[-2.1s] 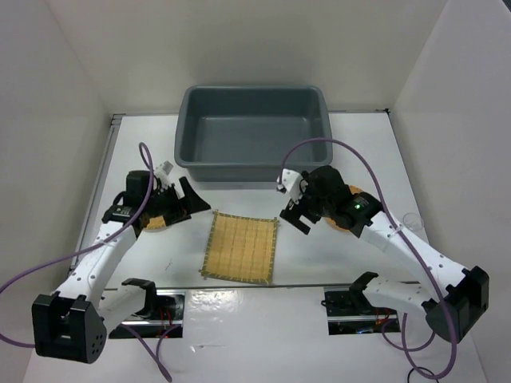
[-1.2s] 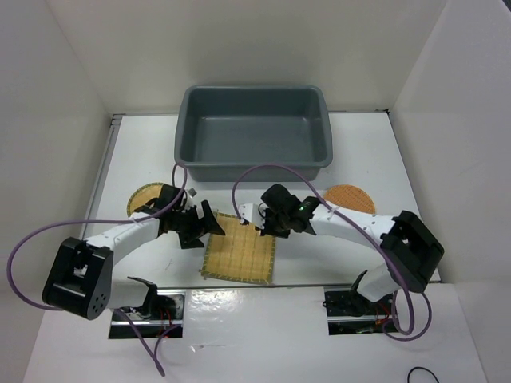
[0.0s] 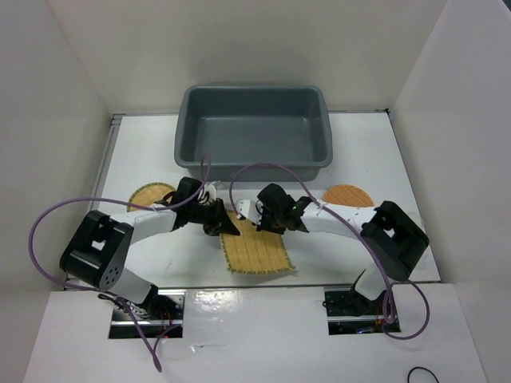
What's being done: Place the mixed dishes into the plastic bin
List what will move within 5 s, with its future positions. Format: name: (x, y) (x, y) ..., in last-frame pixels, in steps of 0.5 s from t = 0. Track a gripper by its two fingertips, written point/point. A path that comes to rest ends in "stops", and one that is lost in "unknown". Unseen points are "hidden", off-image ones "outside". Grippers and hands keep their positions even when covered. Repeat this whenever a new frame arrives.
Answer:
square bamboo tray: (254, 241) (262, 209) (271, 110) (272, 123) (273, 134) (274, 143) stops
robot's left gripper: (238, 234)/(239, 233) (242, 198)/(243, 197) (254, 97)/(255, 96) (252, 126)/(252, 124) (261, 141)/(262, 139) (249, 145)/(259, 129) (226, 110)/(238, 93) (137, 103)/(154, 83) (132, 201)/(139, 174) (149, 228)/(149, 203) (154, 242)/(150, 217)
robot's right gripper: (270, 225)/(270, 225) (337, 187)/(337, 187) (345, 199)/(345, 199) (348, 199)/(348, 199) (350, 198)/(350, 198) (347, 199)/(352, 198) (347, 200)/(352, 197) (345, 200)/(352, 197) (343, 201)/(351, 197) stops

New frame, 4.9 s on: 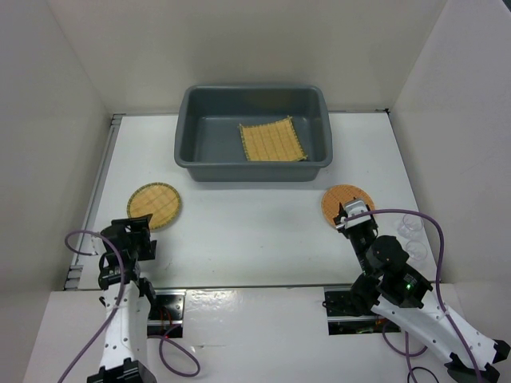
round yellow bamboo plate: (154, 206) (155, 202) (158, 186) (164, 178) (164, 177) (164, 177) (164, 171) (139, 154) (135, 127) (226, 91) (270, 113)
robot's left gripper: (154, 240)/(150, 216) (157, 237)/(156, 211) (169, 208)/(170, 197) (167, 207)/(167, 207) (164, 211)/(162, 196) (165, 198)/(162, 184) (164, 186)/(164, 184) (140, 184)/(140, 182) (131, 133)/(131, 132) (216, 100)/(216, 99) (257, 118)/(258, 118)

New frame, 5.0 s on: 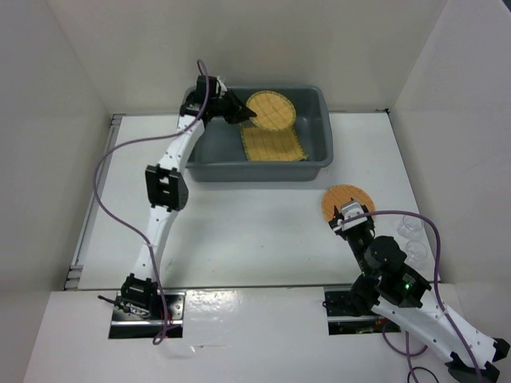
round yellow bamboo plate: (270, 111) (273, 138) stops
round orange woven plate: (348, 208) (348, 208) (348, 208) (348, 208) (348, 208) (348, 208) (348, 208) (348, 208) (355, 203) (361, 199) (357, 206)
robot's left gripper: (254, 116)/(255, 115) (258, 141)/(259, 141) (246, 141)/(258, 124) (252, 114)/(274, 106) (283, 167)/(305, 173) (227, 197)/(250, 201) (253, 207)/(277, 213) (271, 221)/(292, 227) (272, 228)/(295, 233) (270, 234)/(293, 239) (285, 230)/(307, 234)
robot's right gripper: (335, 205)/(349, 198) (335, 205)/(349, 198) (333, 205)/(346, 198) (334, 205)/(346, 198) (363, 197)/(363, 197) (340, 195)/(340, 195) (368, 183)/(368, 183) (355, 199)/(355, 199) (368, 195)/(368, 195) (372, 190)/(372, 190) (357, 193)/(357, 193)

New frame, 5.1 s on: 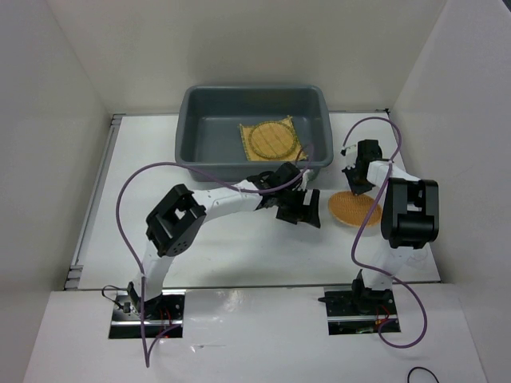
round orange woven plate: (355, 208) (355, 208) (355, 208) (355, 208) (354, 207) (354, 207) (351, 208) (370, 160) (312, 127) (274, 120) (267, 134)
robot's left gripper: (297, 223)/(319, 226) (321, 220)/(338, 211) (325, 231)/(342, 214) (330, 240)/(344, 218) (336, 229)/(347, 210) (347, 214)/(347, 214) (340, 220)/(341, 220) (356, 163)/(357, 163) (294, 122)/(294, 121) (266, 134)/(266, 133) (256, 138)/(258, 135)
robot's right gripper: (357, 193)/(357, 193) (356, 194)/(356, 194) (355, 193)/(355, 193) (352, 192)/(352, 192) (349, 191)/(349, 191) (348, 191)/(348, 191) (352, 173)/(352, 173) (371, 132)/(371, 132) (369, 181)/(369, 181) (365, 192)/(365, 192) (363, 190)/(363, 190)

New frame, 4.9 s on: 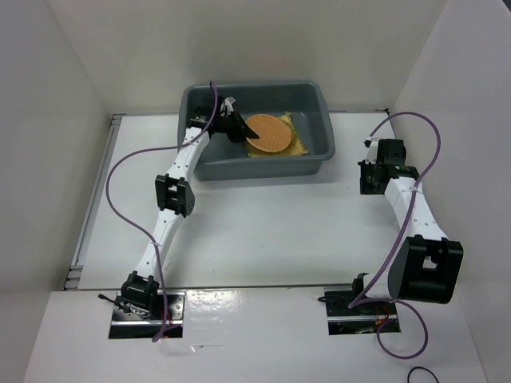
round orange woven plate: (267, 133) (265, 136) (265, 132) (263, 137) (263, 138) (263, 138) (273, 134) (279, 130) (279, 130) (279, 132) (279, 135)
robot's left gripper: (258, 139)/(259, 138) (254, 145)/(264, 130) (251, 135)/(264, 119) (246, 139)/(262, 125) (236, 147)/(241, 143) (233, 146)/(233, 146) (254, 151)/(257, 148) (257, 151)/(261, 149) (231, 119)/(231, 119) (204, 171)/(204, 171) (191, 160)/(191, 160)
robot's right gripper: (363, 190)/(363, 190) (365, 190)/(365, 190) (364, 190)/(364, 190) (361, 190)/(361, 190) (360, 190)/(360, 190) (359, 189)/(359, 189) (359, 190)/(359, 190) (360, 190)/(360, 190) (358, 162)/(358, 162) (304, 142)/(304, 142) (312, 155)/(312, 155)

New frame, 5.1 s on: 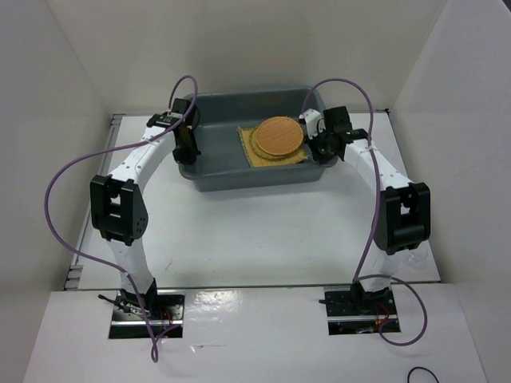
square bamboo tray: (272, 144) (275, 156) stops
round yellow bamboo plate: (275, 140) (277, 153) stops
round orange woven plate: (279, 136) (283, 148) stops
grey plastic bin: (255, 139) (254, 147) stops
clear plastic cup: hidden hidden hidden hidden (410, 225) hidden hidden hidden hidden hidden (230, 162)
robot's left gripper: (191, 163)/(191, 163) (189, 172)/(189, 172) (186, 156)/(186, 156) (170, 159)/(170, 159) (182, 167)/(182, 167) (184, 178)/(184, 178) (186, 177)/(186, 177) (186, 181)/(186, 181) (180, 188)/(180, 188) (175, 200)/(175, 200) (174, 210)/(174, 210)
robot's right gripper: (314, 159)/(314, 159) (320, 180)/(320, 180) (345, 158)/(364, 147) (378, 215)/(397, 206) (384, 234)/(403, 226) (397, 233)/(416, 228) (392, 230)/(410, 224) (399, 186)/(399, 186) (285, 130)/(285, 130) (230, 137)/(230, 137) (230, 166)/(230, 166)

